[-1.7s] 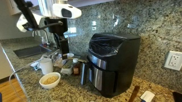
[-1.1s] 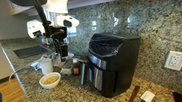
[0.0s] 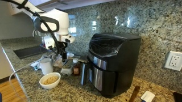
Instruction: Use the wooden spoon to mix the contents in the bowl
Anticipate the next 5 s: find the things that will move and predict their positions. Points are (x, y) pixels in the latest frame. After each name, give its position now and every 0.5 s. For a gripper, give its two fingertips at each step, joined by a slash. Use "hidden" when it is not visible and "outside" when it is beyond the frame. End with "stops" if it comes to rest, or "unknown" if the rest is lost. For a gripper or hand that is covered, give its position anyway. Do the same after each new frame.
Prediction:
gripper: (64, 62)/(61, 55) (65, 61)/(62, 55) (66, 65)/(63, 58) (68, 62)/(66, 56) (71, 60)/(70, 54) (73, 60)/(73, 55) (76, 59)/(77, 55) (78, 61)/(79, 57) (78, 63)/(79, 58) (79, 63)/(80, 59) (79, 63)/(80, 60)

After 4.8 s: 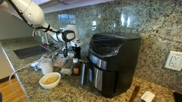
light wooden spoon: (76, 59) (75, 60) (75, 60) (73, 59) (71, 57) (69, 55) (67, 55) (64, 56) (61, 56) (61, 54) (60, 53)
plastic food bag: (61, 61) (60, 61) (59, 62) (57, 62) (56, 62) (54, 61) (53, 61) stops
gripper: (79, 63)/(80, 59) (79, 63)/(80, 61) (79, 63)/(80, 61) (80, 61)/(80, 60) (79, 57)/(80, 56) (75, 56)/(76, 55) (71, 57)/(72, 56) (68, 58)/(69, 57) (67, 59)/(68, 58) (68, 57)/(69, 55) (67, 55)/(68, 54)

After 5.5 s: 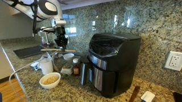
light wooden spoon: (58, 50) (51, 54) (50, 58) (52, 59) (54, 62) (57, 63) (59, 65) (59, 66) (58, 68) (59, 69) (60, 70)
gripper: (64, 51)/(66, 51) (56, 56)/(58, 55) (54, 59)/(57, 58) (56, 59)/(59, 59) (58, 61)/(61, 60) (61, 61)/(64, 60) (62, 64)/(64, 63) (61, 64)/(64, 63) (62, 65)/(65, 64) (62, 66)/(65, 65) (62, 69)/(65, 68)

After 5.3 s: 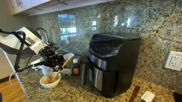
light wooden spoon: (60, 70) (63, 70) (64, 70) (64, 69) stops
gripper: (62, 69)/(65, 68) (66, 69)/(69, 67) (66, 68)/(69, 67) (67, 66)/(69, 65) (68, 65)/(70, 64) (67, 64)/(70, 63) (67, 66)/(69, 65) (68, 65)/(70, 64) (69, 63)/(71, 62) (68, 64)/(70, 63) (68, 66)/(70, 65)

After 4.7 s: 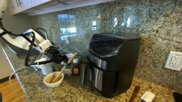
light wooden spoon: (64, 68) (65, 67) (66, 67) (66, 68) (67, 68) (68, 67) (69, 64) (70, 59) (71, 58) (71, 57) (74, 54)
gripper: (68, 65)/(70, 65) (68, 65)/(71, 64) (69, 64)/(72, 63) (69, 65)/(72, 64) (71, 67)/(73, 66) (71, 66)/(73, 65) (71, 62)/(74, 61) (73, 56)/(76, 55) (74, 54)/(76, 53) (74, 55)/(76, 53) (76, 52)/(78, 51)

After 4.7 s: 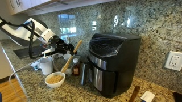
light wooden spoon: (71, 57) (75, 53) (78, 49) (80, 47) (80, 49) (77, 53) (74, 56) (71, 59) (69, 60) (68, 61) (67, 61)
gripper: (74, 55)/(76, 53) (77, 49)/(79, 48) (82, 45)/(83, 44) (85, 43)/(86, 42) (85, 47)/(85, 46) (83, 50)/(83, 49) (79, 55)/(80, 54) (74, 59)/(74, 58) (73, 61)/(73, 59) (74, 60)/(76, 56) (77, 53)/(78, 49)

